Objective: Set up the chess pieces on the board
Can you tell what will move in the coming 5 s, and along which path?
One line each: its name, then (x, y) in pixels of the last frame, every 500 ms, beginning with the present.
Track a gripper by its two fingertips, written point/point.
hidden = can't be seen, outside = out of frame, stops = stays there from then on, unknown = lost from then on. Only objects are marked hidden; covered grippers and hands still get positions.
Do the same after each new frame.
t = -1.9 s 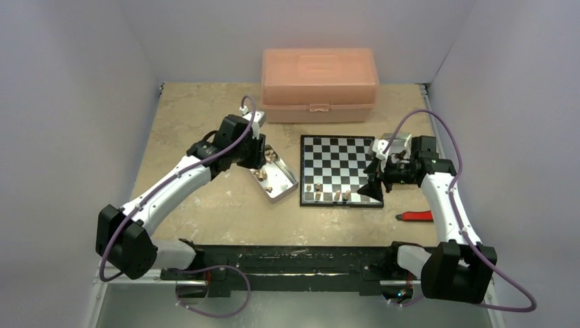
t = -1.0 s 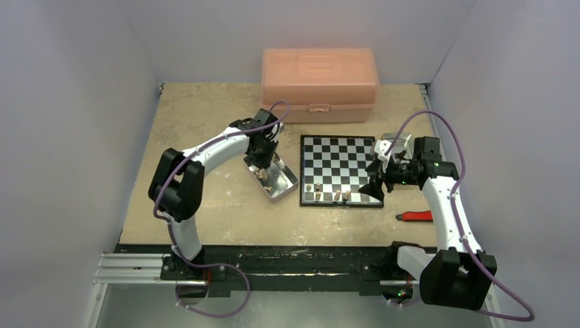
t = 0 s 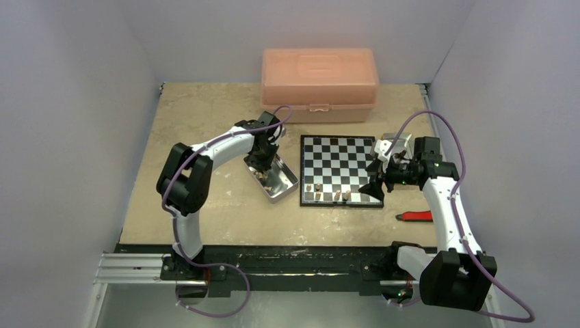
light wooden pawn: (264, 174) (264, 174) (266, 170) hidden hidden hidden hidden hidden hidden (326, 187) (326, 187)
robot's left gripper: (265, 173)/(267, 174) (265, 172)/(266, 172) (274, 171)/(275, 172) (306, 170)/(307, 171) (325, 175)/(326, 176) (328, 180)/(329, 180) (330, 183)/(330, 183) stops

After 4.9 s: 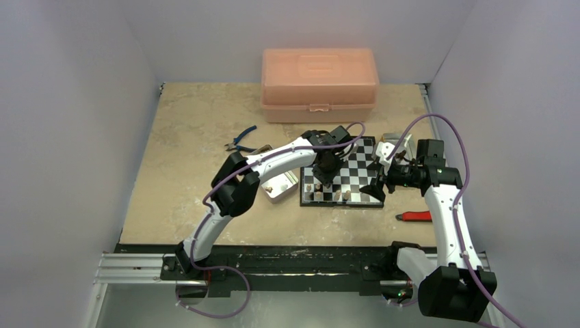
robot's left gripper: (329, 186)/(329, 186) (329, 186)/(330, 186) (329, 185)/(330, 186) (328, 185)/(329, 185) (328, 185)/(329, 186) (328, 185)/(329, 186) (328, 185)/(330, 187) (328, 186)/(330, 187) (327, 184)/(331, 187) (320, 164)/(328, 170) (266, 156)/(276, 160)

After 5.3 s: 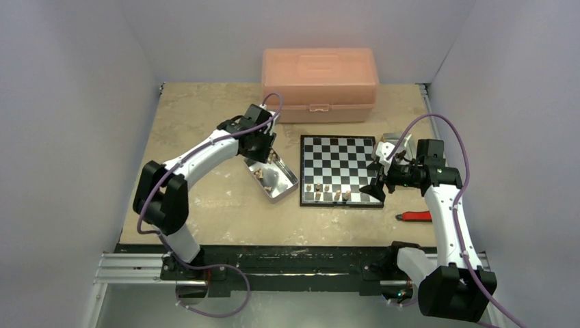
robot's left gripper: (259, 159)/(266, 161) (259, 170)/(261, 171) (262, 174)/(264, 175) (265, 173)/(269, 174) (270, 159)/(272, 159) (267, 158)/(269, 157) (265, 161)/(270, 158) (264, 162)/(269, 159) (265, 160)/(267, 158) (264, 159)/(266, 158) (267, 164)/(268, 163)

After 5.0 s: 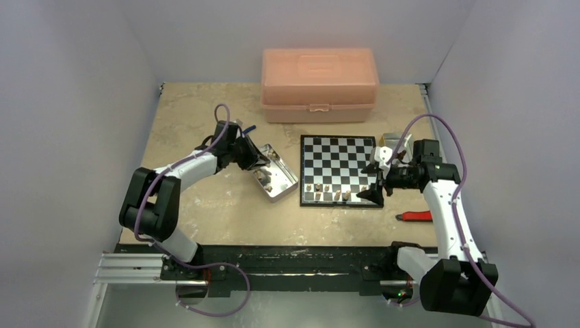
robot's left gripper: (267, 164)/(268, 162) (271, 170)/(272, 170) (274, 178)/(275, 178) (275, 179)/(276, 179) (276, 180)/(277, 179) (277, 179)/(278, 178) (277, 180)/(278, 179) (277, 180)/(278, 179) (273, 183)/(275, 182) (266, 183)/(269, 182) (258, 172)/(267, 171)
robot's right gripper: (356, 194)/(360, 173) (323, 183)/(316, 157) (289, 176)/(277, 158) (282, 173)/(274, 162) (281, 176)/(274, 166) (279, 171)/(277, 168) (281, 175)/(275, 167) (279, 177)/(276, 173) (277, 176)/(276, 174) (276, 168)/(275, 166) (276, 158)/(276, 156)

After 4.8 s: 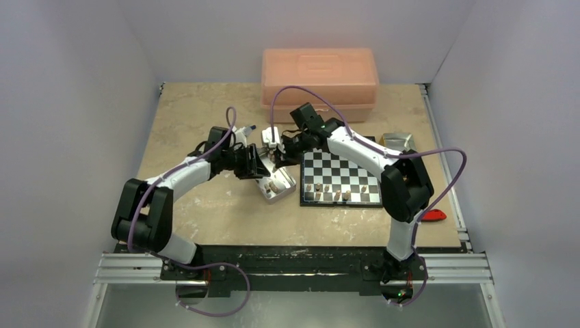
tall light wooden chess piece: (271, 172) (274, 160) (275, 164) (275, 163) (278, 162) (302, 162) (324, 179) (334, 195) (345, 207) (349, 195) hidden
robot's left gripper: (263, 176)/(269, 175) (251, 166)/(265, 167) (264, 164)/(275, 171) (273, 171)/(277, 175) (275, 173)/(275, 174) (272, 170)/(272, 170) (266, 174)/(271, 174) (260, 170)/(270, 169) (248, 163)/(262, 166) (230, 164)/(248, 170) (225, 162)/(245, 169)
robot's right gripper: (276, 166)/(276, 164) (276, 156)/(276, 155) (277, 159)/(277, 158) (276, 160)/(276, 159) (278, 158)/(278, 156) (301, 155)/(301, 153) (328, 181)/(328, 179) (336, 197)/(335, 195) (348, 208)/(347, 206) (356, 188)/(356, 185) (359, 185)/(360, 183)

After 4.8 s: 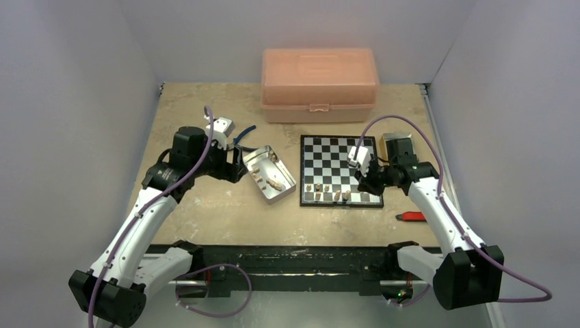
robot's left gripper: (227, 162)/(246, 170) (225, 163)/(245, 170) (225, 163)/(245, 170) (225, 164)/(245, 170) (225, 164)/(245, 170) (225, 164)/(245, 170) (225, 164)/(245, 170) (234, 167)/(252, 173) (258, 168)/(272, 166) (257, 166)/(267, 169) (271, 174)/(274, 173)
robot's right gripper: (358, 188)/(359, 186) (359, 188)/(360, 186) (357, 191)/(358, 189) (355, 194)/(355, 192) (354, 194)/(355, 192) (354, 196)/(355, 193) (353, 200)/(356, 188) (359, 194)/(364, 179) (359, 190)/(365, 174) stops

